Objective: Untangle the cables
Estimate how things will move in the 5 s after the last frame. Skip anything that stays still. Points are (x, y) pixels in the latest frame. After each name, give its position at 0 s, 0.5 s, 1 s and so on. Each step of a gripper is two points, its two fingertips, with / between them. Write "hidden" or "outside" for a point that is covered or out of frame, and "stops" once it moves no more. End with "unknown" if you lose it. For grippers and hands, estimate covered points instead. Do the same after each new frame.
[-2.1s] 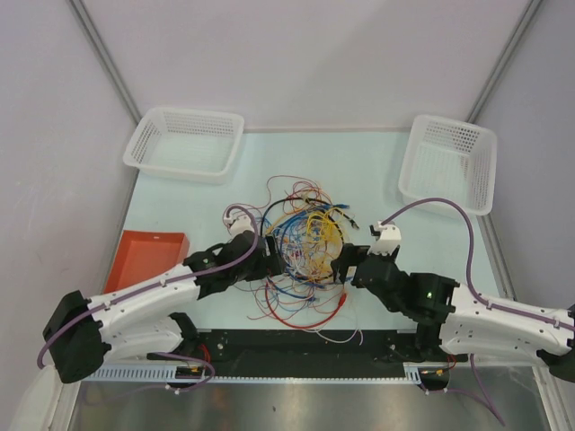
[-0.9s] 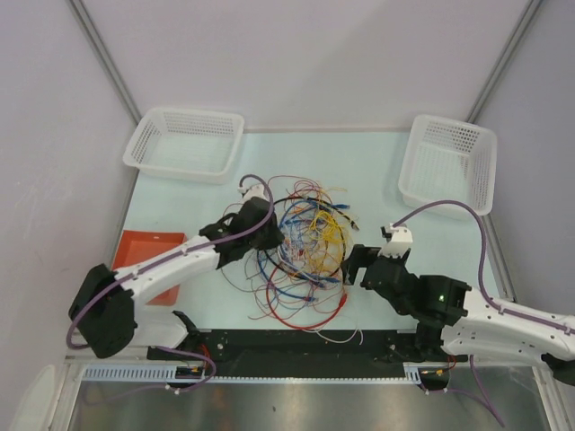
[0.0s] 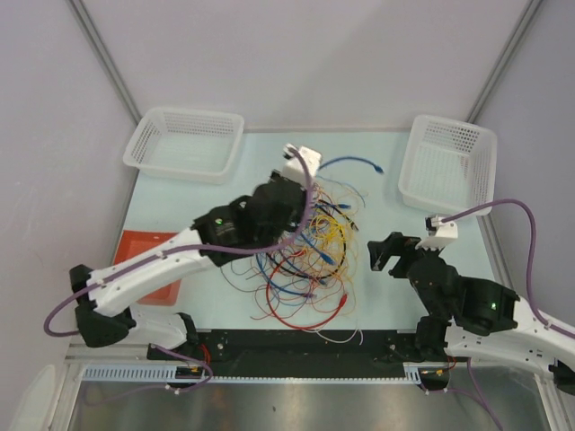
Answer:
blue network cable: (322, 196) (318, 240) (311, 238) stops
thin white wire: (299, 222) (302, 234) (303, 236) (303, 236) (287, 201) (290, 175) (313, 175) (319, 179) (314, 206) (396, 142) (440, 93)
robot's left gripper: (301, 187)/(301, 187) (282, 205)/(311, 220) (281, 233)/(306, 241) (292, 243)/(300, 244) (285, 155)/(285, 155) (288, 95)/(288, 95) (320, 134)/(320, 134) (324, 145)/(324, 145) (279, 150)/(292, 152) (239, 206)/(269, 200) (251, 244)/(277, 237)
robot's right gripper: (371, 242)/(402, 244) (374, 237)/(406, 240) (367, 240)/(400, 242) (370, 243)/(403, 245) (368, 241)/(401, 243) (349, 222)/(378, 216) (305, 219)/(332, 203) (286, 212)/(312, 199) (316, 197)/(316, 197) (423, 86)/(423, 86) (475, 43)/(475, 43)

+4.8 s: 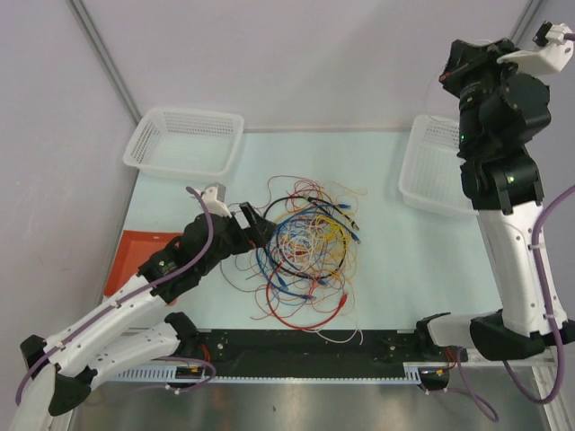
thin white wire: (436, 97) (447, 87) (447, 111) (440, 160) (441, 167) (444, 172) stops
thin white wire: (299, 241) (299, 241) (299, 241) (299, 241) (299, 241) (299, 241) (299, 241) (313, 203) (359, 175) (430, 168) (435, 160)
robot's left gripper: (247, 231)/(274, 224) (256, 258)/(280, 251) (262, 267)/(285, 260) (264, 272)/(288, 265) (263, 272)/(288, 265) (253, 265)/(278, 257) (246, 263)/(269, 254) (241, 270)/(265, 259) (244, 271)/(269, 260) (262, 255)/(284, 247) (298, 238)/(318, 238)
robot's right gripper: (461, 42)/(461, 42) (482, 26)/(482, 26) (510, 7)/(510, 7) (466, 89)/(466, 89) (434, 91)/(454, 117) (308, 187)/(339, 192) (287, 254)/(314, 248) (293, 243)/(293, 243) (384, 125)/(384, 125) (429, 86)/(429, 86) (429, 89)/(429, 89)

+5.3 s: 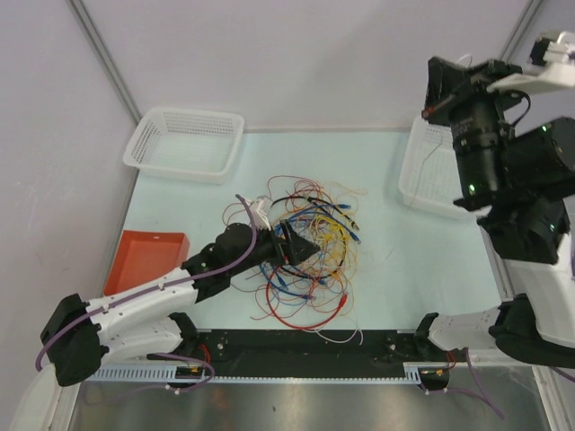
thin white wire: (426, 153) (446, 133) (477, 172) (476, 178) (357, 119) (320, 170) (324, 208) (320, 216) (305, 214) (297, 225) (297, 235)
robot's left gripper: (299, 246)/(319, 247) (290, 268)/(308, 268) (291, 277)/(311, 277) (297, 256)/(319, 258) (281, 231)/(301, 239) (290, 216)/(313, 236) (317, 197)/(342, 213) (329, 202)/(329, 202) (278, 154)/(278, 154) (277, 178)/(277, 178) (291, 181)/(291, 181)
robot's right gripper: (435, 57)/(435, 57) outside outside outside (326, 85)/(326, 85) (288, 132)/(288, 132) (278, 165)/(278, 165) (289, 166)/(289, 166) (346, 188)/(367, 186) (324, 210)/(346, 203) (301, 204)/(319, 193)

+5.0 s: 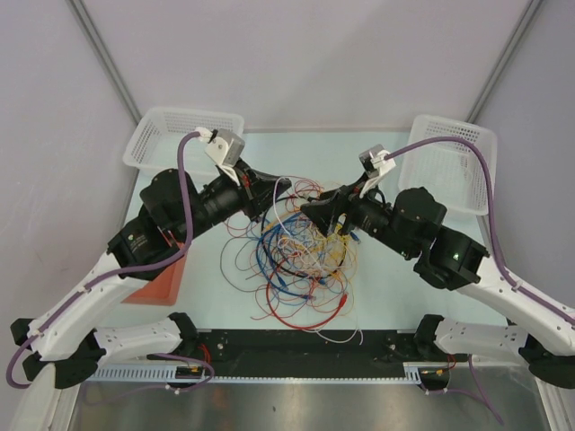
blue network cable: (311, 238) (311, 238) (311, 238) (311, 238) (311, 238) (311, 238) (311, 238) (311, 238) (315, 235) (326, 229) (328, 228)
thin white wire: (298, 235) (282, 235) (312, 219) (382, 143) (423, 137) (436, 166) (437, 172) stops
black cable: (305, 233) (305, 233) (305, 233) (305, 233) (305, 233) (305, 233) (305, 233) (305, 233) (310, 231) (322, 224) (324, 224)
blue network cable: (282, 256) (282, 256) (282, 256) (282, 256) (282, 256) (282, 256) (282, 256) (282, 256) (287, 252) (300, 243) (302, 242)
blue network cable: (284, 242) (284, 242) (284, 242) (284, 242) (284, 242) (284, 242) (284, 242) (284, 242) (289, 238) (301, 232) (302, 231)
red network cable: (297, 299) (297, 299) (297, 299) (297, 299) (297, 299) (297, 299) (297, 299) (297, 299) (300, 298) (307, 296) (309, 294)
yellow cable: (330, 238) (330, 238) (330, 238) (330, 238) (330, 238) (330, 238) (330, 238) (330, 238) (333, 236) (341, 231) (342, 230)
tangle of thin coloured wires: (293, 246) (293, 246) (293, 246) (293, 246) (293, 246) (293, 246) (293, 246) (293, 246) (296, 244) (304, 240) (306, 240)
robot's left gripper: (290, 181)/(290, 181) (288, 185)/(288, 185) (265, 185)/(295, 200) (246, 211)/(279, 216) (253, 228)/(283, 230) (262, 249)/(290, 250) (263, 252)/(291, 252) (256, 235)/(285, 232) (269, 256)/(295, 254) (291, 245)/(308, 245) (273, 235)/(300, 236)
robot's right gripper: (303, 205)/(320, 194) (282, 195)/(284, 193) (327, 178)/(327, 178) (427, 95)/(427, 95) (480, 74)/(480, 74) (491, 89)/(491, 89) (465, 103)/(481, 127) (330, 158)/(353, 164) (340, 239)/(361, 238) (345, 246)/(367, 245) (346, 249)/(368, 248)

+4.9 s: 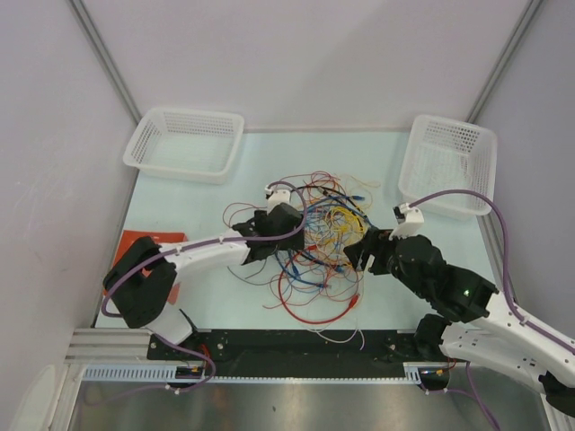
blue network cable: (327, 228) (331, 227) (318, 229) (307, 201) (300, 205) (298, 207) (298, 211) (307, 205) (337, 192) (333, 206) (323, 216)
black cable: (323, 224) (325, 224) (324, 227) (287, 219) (284, 220) (284, 221) (285, 224) (283, 225) (270, 227) (252, 236) (252, 236)
blue network cable: (302, 242) (302, 242) (297, 239) (276, 236) (274, 238) (274, 239) (274, 242) (272, 245) (262, 253) (255, 257) (255, 258)
blue network cable: (302, 231) (304, 230) (295, 227) (268, 217) (266, 218) (267, 220) (268, 223) (264, 224) (249, 225) (226, 227) (225, 227)
red network cable: (309, 294) (309, 294) (305, 298) (297, 298) stops
yellow cable: (342, 230) (343, 230) (334, 237) (312, 250) (310, 251) stops
tangle of thin coloured wires: (305, 240) (306, 240) (303, 243) (291, 243) (289, 245) (289, 247) (289, 249) (289, 250) (284, 251) (276, 252) (276, 252)
robot's left gripper: (273, 238)/(300, 238) (283, 239)/(299, 241) (283, 227)/(283, 227) (275, 193)/(275, 193) (277, 200)/(277, 200) (274, 206)/(274, 206) (277, 215)/(277, 215) (275, 219)/(275, 219) (241, 201)/(272, 207) (266, 181)/(293, 196) (301, 198)/(312, 210)
robot's right gripper: (346, 248)/(368, 247) (352, 250)/(374, 249) (352, 249)/(374, 249) (332, 237)/(350, 232) (317, 202)/(335, 199) (310, 188)/(324, 190) (303, 176)/(314, 182) (309, 172)/(310, 172) (325, 162)/(325, 162) (317, 179)/(317, 179) (301, 192)/(301, 192)

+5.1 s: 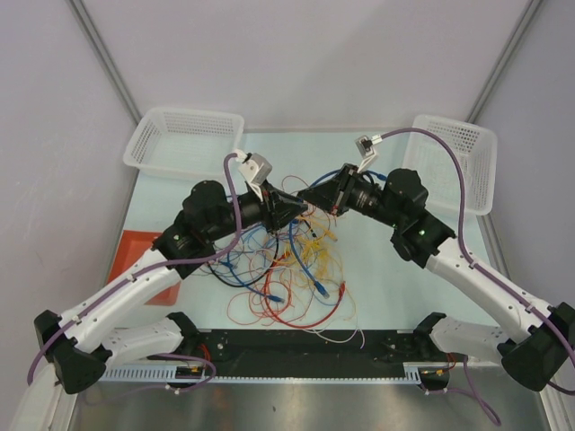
blue network cable: (321, 218) (306, 212) (224, 205) (202, 171) (189, 148) (187, 151) (191, 163) stops
blue network cable: (255, 258) (255, 258) (255, 258) (255, 258) (255, 258) (255, 258) (255, 258) (255, 258) (258, 257) (280, 249) (313, 220)
blue network cable: (225, 227) (225, 227) (225, 227) (225, 227) (225, 227) (225, 227) (225, 227) (225, 227) (225, 228) (229, 232) (235, 237)
tangle of thin coloured wires: (276, 252) (276, 252) (273, 252) (273, 252) (273, 252) (273, 252) (273, 252) (273, 252) (274, 252) (277, 249) (284, 239)
robot's left gripper: (304, 202)/(308, 206) (286, 201)/(286, 201) (202, 191)/(202, 191) (170, 160)/(170, 160) (169, 127)/(169, 127) (151, 139)/(163, 113) (205, 156)/(228, 135) (245, 215)/(275, 212) (246, 230)/(273, 231) (269, 230)/(269, 230) (303, 187)/(303, 187)
robot's right gripper: (300, 192)/(300, 192) (299, 199)/(314, 196) (329, 209)/(349, 205) (335, 213)/(356, 209) (332, 213)/(354, 210) (333, 210)/(356, 209) (339, 220)/(362, 217) (349, 238)/(371, 236) (350, 241)/(373, 240) (351, 240)/(373, 240) (354, 238)/(376, 236)

